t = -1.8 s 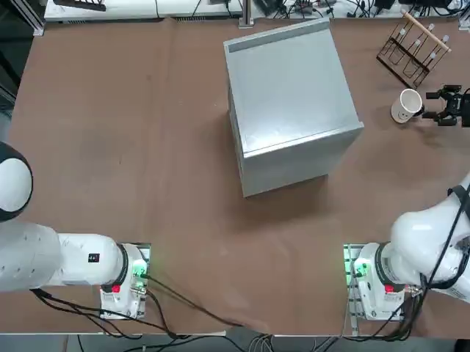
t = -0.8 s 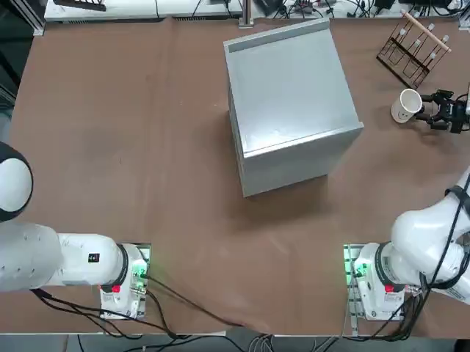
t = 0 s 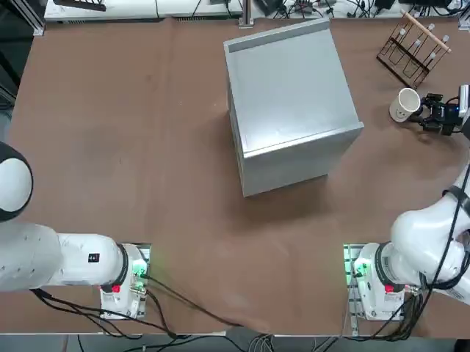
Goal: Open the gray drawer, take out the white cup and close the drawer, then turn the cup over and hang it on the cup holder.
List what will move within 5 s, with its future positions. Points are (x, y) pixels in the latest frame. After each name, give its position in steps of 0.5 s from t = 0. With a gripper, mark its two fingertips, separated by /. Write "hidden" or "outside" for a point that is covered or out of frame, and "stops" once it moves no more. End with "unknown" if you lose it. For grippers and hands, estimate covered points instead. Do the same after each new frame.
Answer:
white cup: (405, 105) (408, 100) (411, 96) (422, 91) (443, 84) (456, 67) (452, 49) hidden (451, 43) (451, 44) (457, 40)
right gripper: (416, 111)/(410, 119) (419, 106)/(415, 112) (422, 100)/(419, 105) (435, 91)/(433, 96) (457, 79)/(457, 85) (469, 73)/(469, 79) outside (448, 32)/(446, 36) (445, 35)/(443, 39) (449, 37)/(446, 41) (455, 33)/(452, 37)

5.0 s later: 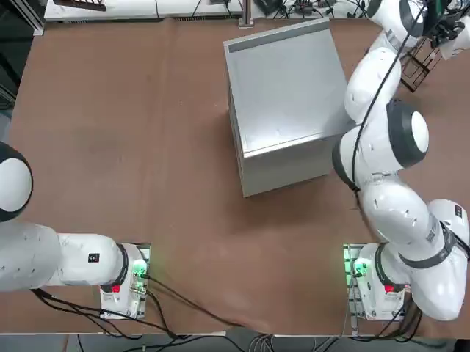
white cup: (457, 40) (456, 42) (456, 43) (454, 40) (452, 31) (455, 21) (456, 18) (451, 20) (446, 23) (442, 27) (443, 28)
right gripper: (455, 33)/(452, 37) (455, 36)/(452, 40) (455, 38)/(452, 43) (452, 37)/(448, 41) (449, 30)/(445, 34) (450, 21)/(446, 26) (451, 18)/(447, 23) (444, 21)/(441, 26) (439, 26)/(436, 30) (434, 30)/(431, 34) (433, 32)/(431, 36)

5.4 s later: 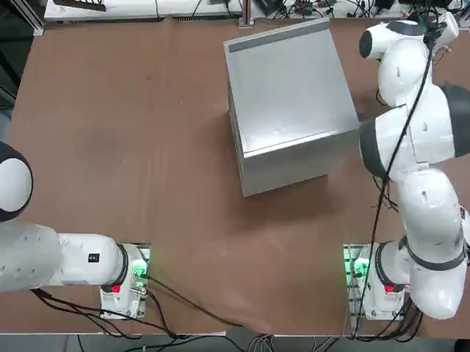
white cup: (443, 29) (447, 21) (441, 21) (435, 23) (431, 24) (426, 28) hidden hidden (411, 52) stops
right gripper: (433, 34)/(430, 37) (435, 26)/(433, 30) (427, 28)/(425, 32) (422, 30)/(420, 33) (418, 31)/(416, 35) (412, 35)/(410, 38) (409, 36)/(408, 44) (407, 35)/(407, 50) (411, 11)/(411, 27) outside outside

